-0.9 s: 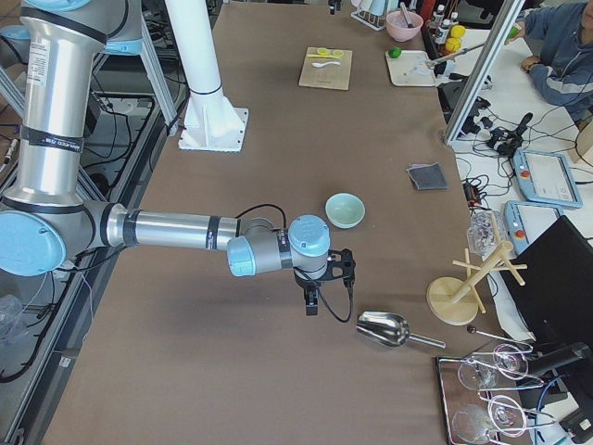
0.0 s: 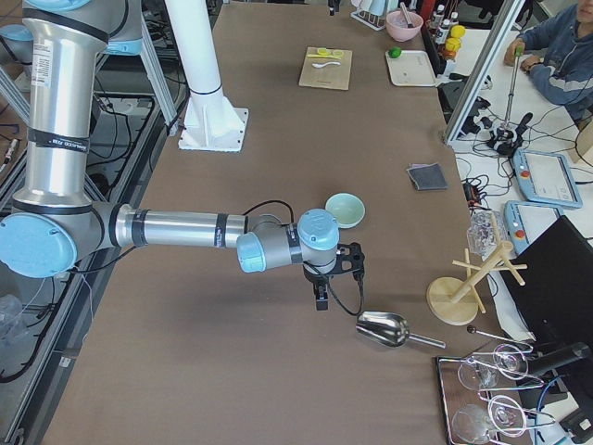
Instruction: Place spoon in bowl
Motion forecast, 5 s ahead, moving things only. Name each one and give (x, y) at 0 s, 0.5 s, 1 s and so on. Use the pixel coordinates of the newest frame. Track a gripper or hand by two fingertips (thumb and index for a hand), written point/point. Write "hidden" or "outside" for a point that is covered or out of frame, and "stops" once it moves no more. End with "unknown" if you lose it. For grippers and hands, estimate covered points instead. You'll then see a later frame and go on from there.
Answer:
pale green bowl: (345, 210) (345, 210) (345, 210) (345, 210) (345, 210) (345, 210) (345, 210) (346, 198) (350, 174) (347, 157) (342, 143)
left gripper: (322, 310)/(322, 301) (329, 305)/(328, 297) (332, 306)/(330, 297) (338, 289)/(336, 281) (347, 259)/(346, 251) (350, 245)/(350, 237) (350, 238)/(350, 230) (351, 220)/(351, 214) (353, 193)/(353, 188) (345, 174)/(345, 169) (338, 159)/(338, 154)
right gripper: (332, 15)/(338, 12) (332, 15)/(338, 12) (334, 15)/(339, 11) (336, 19)/(340, 15) (338, 26)/(340, 23) (340, 35)/(341, 31) (343, 45)/(344, 41) (342, 54)/(343, 50) (339, 62)/(339, 58) (336, 65)/(336, 62) (338, 68)/(338, 65)

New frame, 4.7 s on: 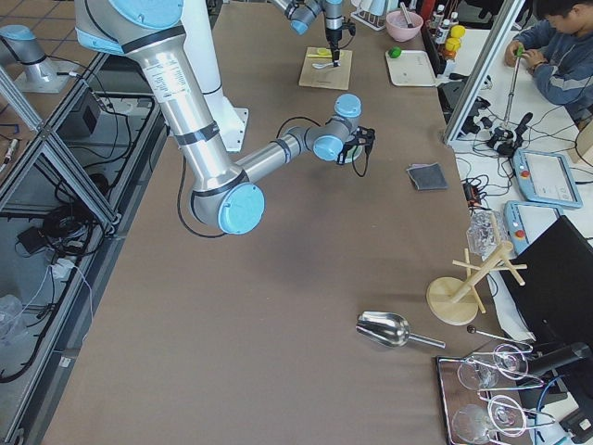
pale green bowl: (346, 149) (339, 138) (333, 129) (330, 128) stops
white spoon: (325, 65) (328, 68) (330, 70) hidden hidden hidden (335, 126) stops
left gripper: (341, 165)/(341, 160) (335, 153)/(335, 149) (329, 143)/(329, 139) (327, 148)/(328, 143) (328, 156)/(328, 150) (334, 176)/(335, 169) (341, 195)/(341, 188) (335, 235)/(335, 227) (326, 281)/(326, 273) (317, 327)/(316, 318) (326, 324)/(324, 315)
right gripper: (335, 67)/(335, 63) (339, 70)/(339, 66) (343, 74)/(343, 70) (342, 88)/(342, 84) (343, 98)/(342, 94) (350, 90)/(349, 85) (358, 82)/(356, 77) (349, 66)/(349, 60) (336, 47)/(338, 41) (323, 28)/(327, 22) outside
hand on the left: (522, 52)/(514, 65) (518, 50)/(510, 61) (514, 48)/(506, 57) (513, 48)/(505, 55) (516, 47)/(510, 52) (535, 43)/(535, 46) (555, 39)/(561, 40) (546, 41)/(550, 43) (530, 45)/(528, 49) (514, 49)/(507, 55) (511, 50)/(503, 56)

